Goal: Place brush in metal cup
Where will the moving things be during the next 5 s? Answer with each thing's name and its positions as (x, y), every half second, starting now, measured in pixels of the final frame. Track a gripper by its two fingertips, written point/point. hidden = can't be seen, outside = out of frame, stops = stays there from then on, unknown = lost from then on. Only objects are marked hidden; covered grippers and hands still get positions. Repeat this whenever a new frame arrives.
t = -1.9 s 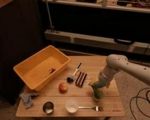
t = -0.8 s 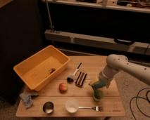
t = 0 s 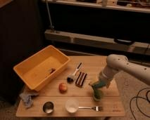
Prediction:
white dish brush with black bristles: (74, 74) (74, 74) (74, 74) (74, 74) (74, 74) (74, 74) (74, 74) (74, 72) (77, 76) (74, 82) (70, 84)
robot's right gripper: (91, 84)/(105, 86) (89, 82)/(103, 83) (75, 74)/(89, 72) (67, 72)/(80, 68) (65, 74)/(78, 70) (64, 78)/(75, 74) (68, 78)/(71, 77) (75, 75)/(76, 75) (80, 77)/(80, 77) (76, 83)/(77, 83) (72, 87)/(73, 86)

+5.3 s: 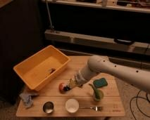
white dish brush with black bristles: (68, 86) (65, 84) (64, 89) (62, 93) (59, 96) (55, 97) (51, 101) (50, 103) (50, 103) (50, 104) (49, 104)
red apple: (63, 88) (63, 88) (61, 89) (59, 90) (58, 90) (56, 89) (52, 90) (51, 91) (52, 90) stops
robot's right gripper: (70, 85)/(71, 85) (66, 84)/(66, 84) (59, 85)/(59, 84) (59, 91)/(60, 90) (64, 98)/(65, 98) (55, 98)/(55, 97) (50, 103)/(50, 103) (50, 104)/(50, 103) (50, 104)/(51, 103) (49, 104)/(50, 103) (47, 106)/(51, 103)

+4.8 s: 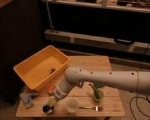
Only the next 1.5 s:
robot's right gripper: (49, 104)/(50, 103) (43, 109)/(51, 102) (40, 111)/(51, 100) (42, 110)/(54, 99)

